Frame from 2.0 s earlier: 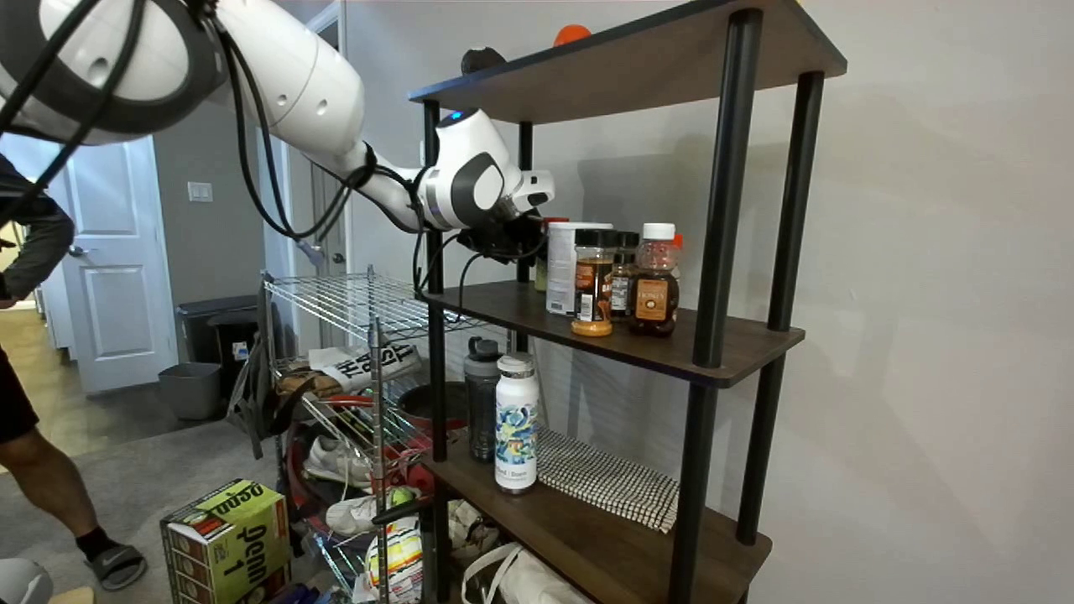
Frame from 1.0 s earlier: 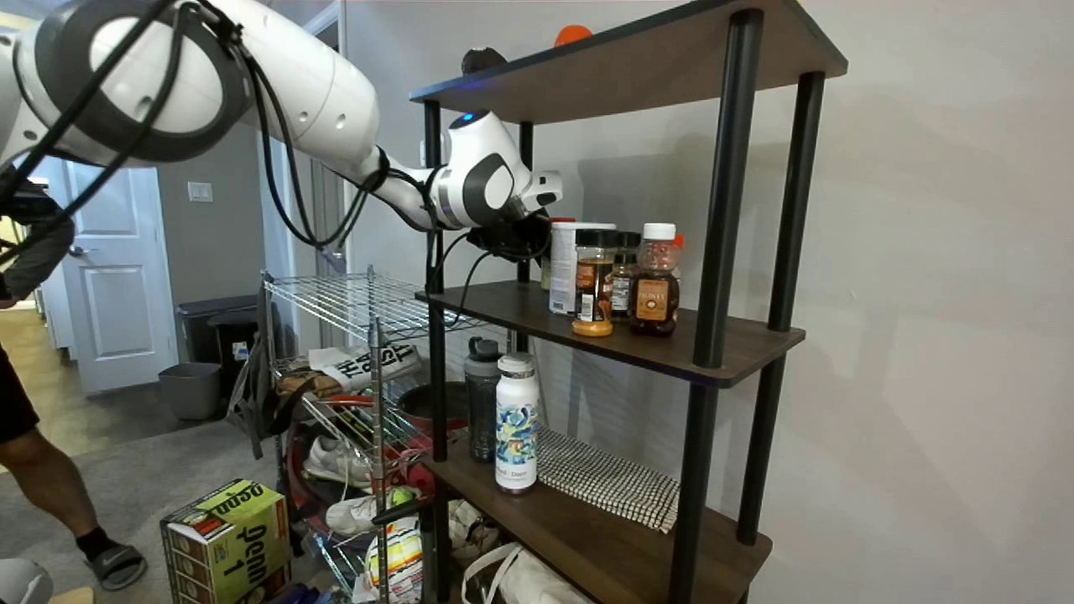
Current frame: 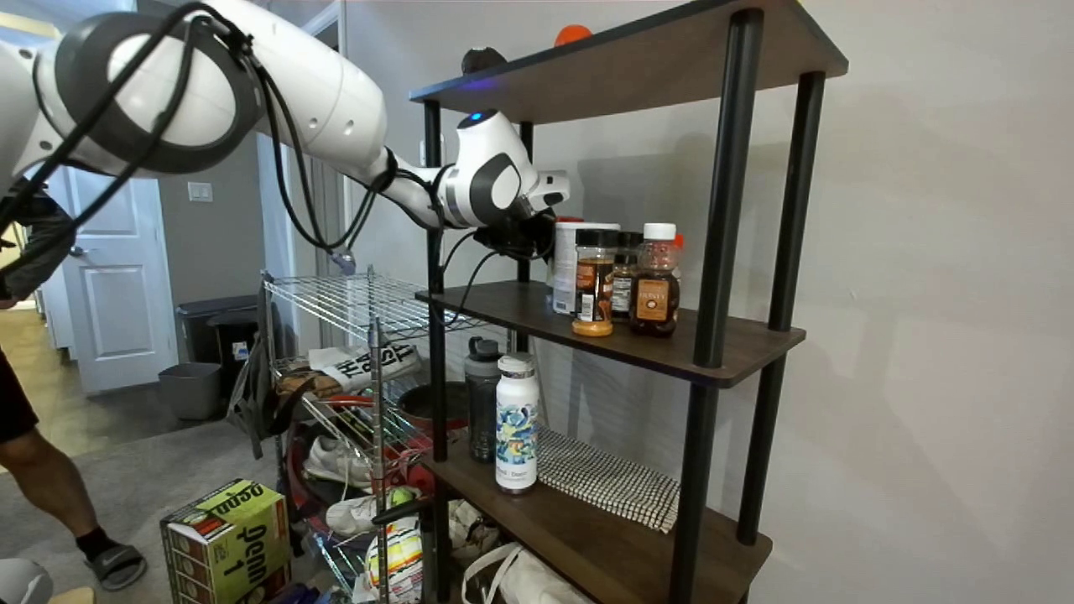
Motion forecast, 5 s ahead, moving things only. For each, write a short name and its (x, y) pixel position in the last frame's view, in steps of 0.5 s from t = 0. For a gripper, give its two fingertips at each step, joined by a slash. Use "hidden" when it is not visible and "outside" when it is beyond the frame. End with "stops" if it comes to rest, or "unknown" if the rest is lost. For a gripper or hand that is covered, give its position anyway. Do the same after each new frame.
yellow spice jar with red lid: (564, 253) (550, 253) (536, 253) (524, 255) (517, 256) (515, 257) (523, 255) (522, 252) (520, 250) (505, 249) (489, 248)
gripper: (574, 276)/(555, 267) (575, 276)/(555, 267) (556, 276)/(536, 268) (532, 277)/(512, 269) (525, 278)/(505, 270) (523, 280)/(502, 272) (531, 281)/(510, 272) (532, 277)/(511, 268) (529, 276)/(508, 267) (517, 276)/(495, 269) (497, 275)/(475, 267)

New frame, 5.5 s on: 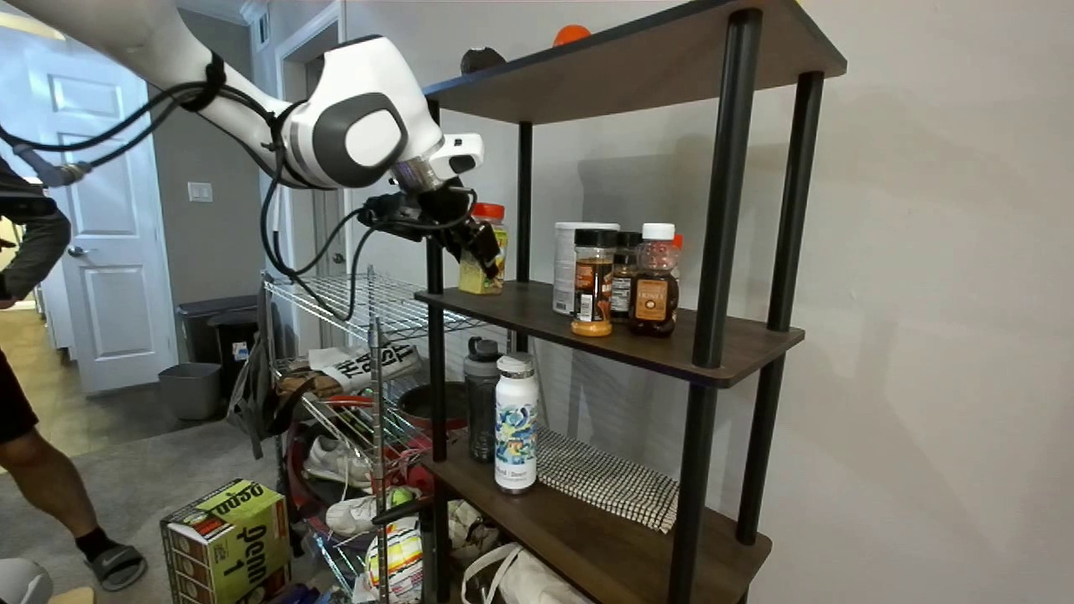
yellow spice jar with red lid: (483, 248) (482, 248) (481, 248) (480, 248) (480, 248) (482, 252) (486, 257) (485, 260) (454, 253) (423, 215) (401, 167)
gripper: (492, 275)/(470, 268) (492, 276)/(469, 268) (490, 276)/(466, 268) (489, 276)/(466, 267) (489, 276)/(466, 267) (489, 276)/(466, 267) (491, 284)/(468, 275) (499, 289)/(475, 280) (468, 282)/(441, 274) (434, 254)/(405, 246) (421, 199)/(391, 194)

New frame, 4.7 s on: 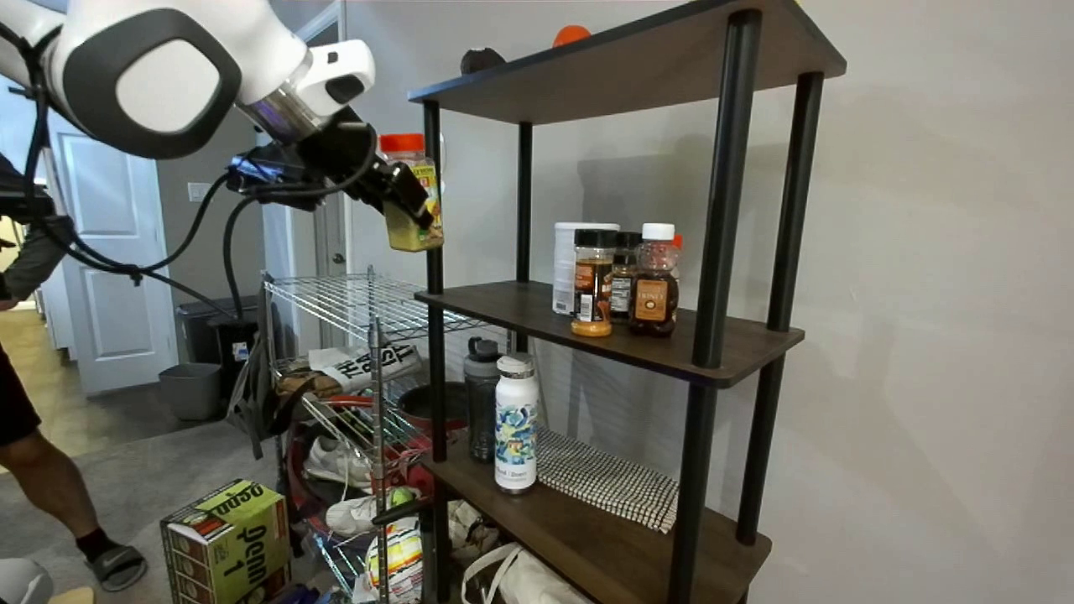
yellow spice jar with red lid: (409, 193) (394, 144) (379, 95) (373, 62) (377, 44) (382, 33) (384, 29) (388, 29) (386, 23) (384, 0) (410, 0)
gripper: (427, 224)/(398, 218) (412, 174)/(381, 172) (398, 120)/(368, 125) (396, 87)/(369, 99) (395, 63)/(371, 78) (399, 61)/(374, 73) (407, 53)/(381, 64) (408, 53)/(383, 65) (409, 53)/(383, 65) outside/(368, 1) outside

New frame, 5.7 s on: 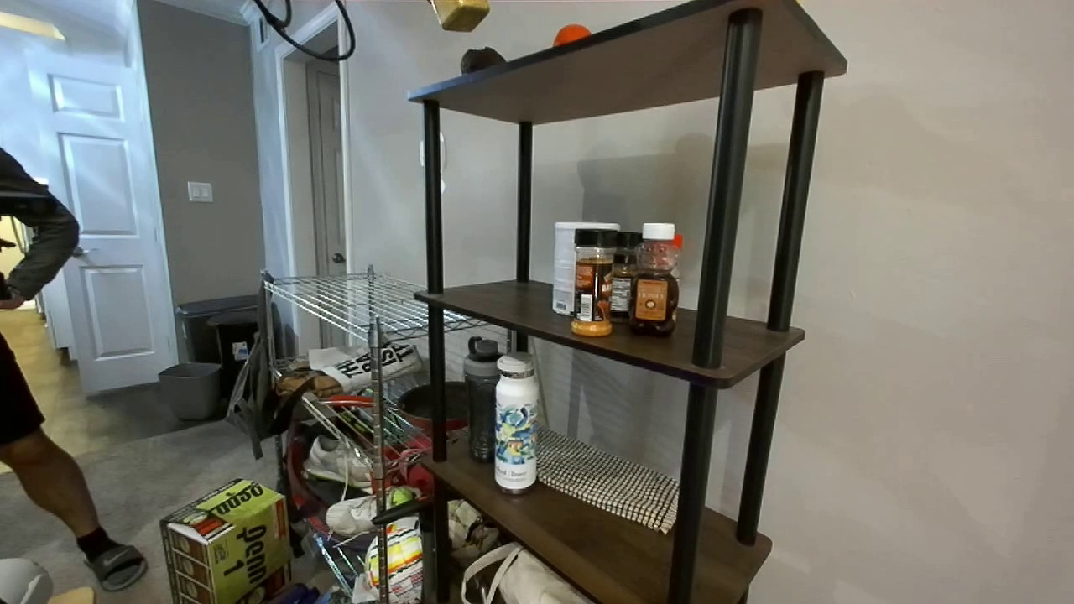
yellow spice jar with red lid: (448, 0) (481, 0) (473, 4) (466, 10) (473, 20) (483, 22) (498, 23) (513, 23) (522, 22) stops
gripper: outside/(445, 5) outside/(478, 19) (479, 13)/(455, 29) (483, 22)/(460, 37) (489, 40)/(466, 52) (500, 39)/(477, 52) (510, 39)/(487, 52) (525, 46)/(504, 58) (537, 48)/(515, 59) (540, 44)/(515, 57) (541, 36)/(509, 53)

